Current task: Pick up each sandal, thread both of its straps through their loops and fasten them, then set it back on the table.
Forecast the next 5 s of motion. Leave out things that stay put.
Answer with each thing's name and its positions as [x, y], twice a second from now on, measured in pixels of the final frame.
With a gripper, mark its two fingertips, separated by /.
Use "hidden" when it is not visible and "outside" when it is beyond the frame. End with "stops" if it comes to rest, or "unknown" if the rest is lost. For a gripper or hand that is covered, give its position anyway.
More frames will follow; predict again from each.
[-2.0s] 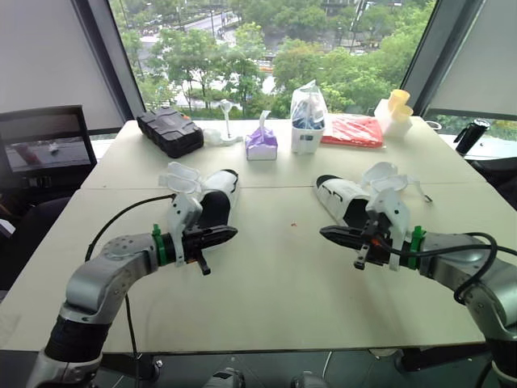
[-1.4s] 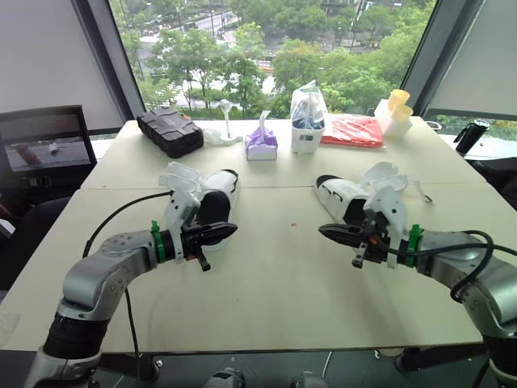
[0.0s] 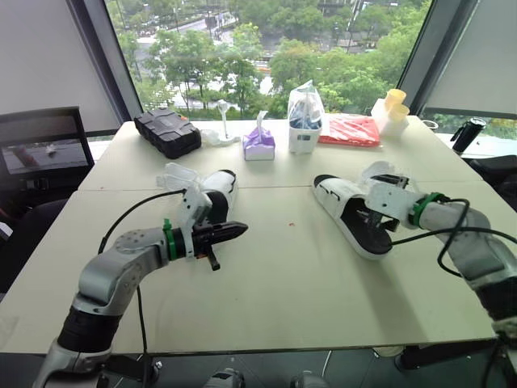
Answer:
white sandal with black insole: [355, 213] [348, 211] [346, 210] [330, 213] [311, 252] [303, 272] [303, 274] [303, 274] [303, 275] [306, 279] [307, 278]
left gripper: [248, 227]/[246, 226] [247, 226]/[245, 224] [246, 227]/[244, 226] [246, 222]/[244, 221] [250, 223]/[248, 222] [247, 254]/[246, 252] [245, 260]/[243, 259] [252, 264]/[250, 263] [272, 276]/[271, 275] [280, 275]/[278, 274] [280, 278]/[279, 277]
right gripper: [355, 209]/[355, 213] [334, 186]/[337, 203] [325, 184]/[328, 195] [306, 191]/[309, 198] [283, 236]/[286, 242] [277, 251]/[281, 263] [288, 234]/[298, 272] [313, 235]/[319, 276] [311, 237]/[314, 277] [310, 235]/[311, 273] [324, 218]/[318, 249]

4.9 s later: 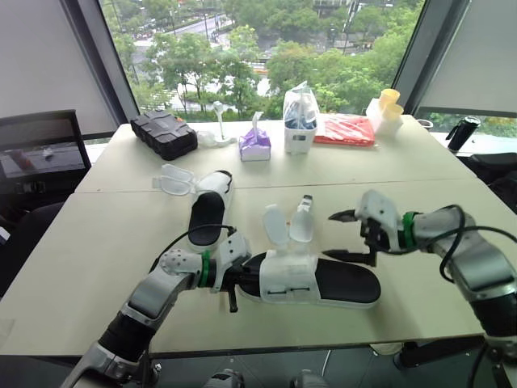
right gripper: [328, 218]/[322, 252] [306, 216]/[304, 235] [285, 213]/[286, 218] [276, 189]/[278, 191] [280, 179]/[281, 181] [279, 213]/[280, 215] [288, 273]/[290, 276] [290, 312]/[291, 314] [315, 309]/[327, 346] [353, 280]/[352, 326] [335, 317]/[333, 348]

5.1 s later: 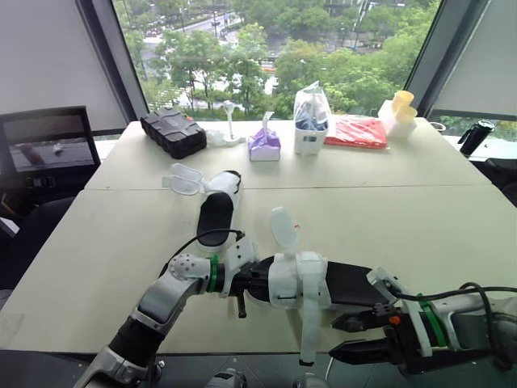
right gripper: [331, 325]/[329, 352] [296, 327]/[291, 352] [301, 328]/[299, 331] [299, 273]/[298, 275] [300, 254]/[299, 256] [301, 257]/[299, 258] [301, 258]/[299, 259] [300, 259]/[298, 260] [306, 268]/[305, 270] [323, 277]/[322, 292] [340, 286]/[339, 315]

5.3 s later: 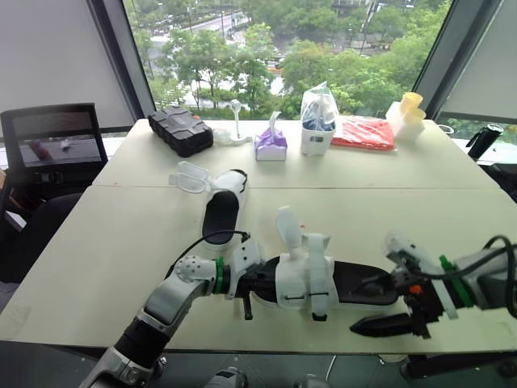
right gripper: [351, 292]/[350, 328] [329, 302]/[326, 336] [308, 308]/[303, 332] [317, 344]/[314, 350] [324, 346]/[324, 349] [330, 338]/[330, 343] [306, 280]/[305, 283] [305, 238]/[296, 262] [309, 224]/[298, 246] [313, 215]/[301, 238] [308, 207]/[296, 227]

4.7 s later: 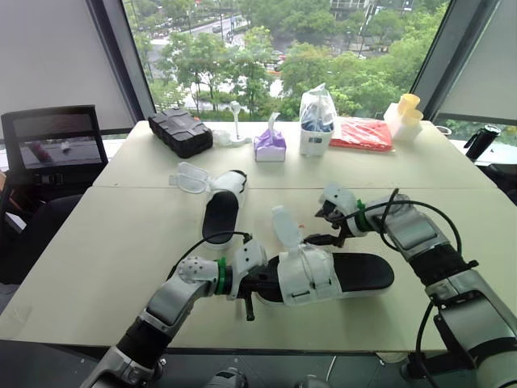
right gripper: [314, 216]/[303, 240] [305, 200]/[292, 219] [293, 218]/[279, 230] [275, 215]/[266, 222] [256, 212]/[253, 214] [254, 201]/[253, 202] [272, 237]/[271, 238] [287, 279]/[286, 282] [317, 292]/[332, 326] [349, 295]/[364, 343] [345, 290]/[353, 326]

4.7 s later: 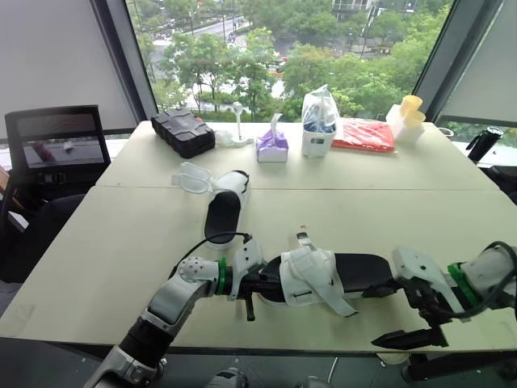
right gripper: [360, 295]/[371, 342] [335, 286]/[341, 316] [309, 278]/[310, 290] [291, 275]/[289, 276] [286, 278]/[284, 279] [293, 272]/[292, 274] [293, 274]/[291, 275] [287, 272]/[285, 274] [287, 274]/[285, 276] [290, 274]/[289, 275] [291, 273]/[289, 274]

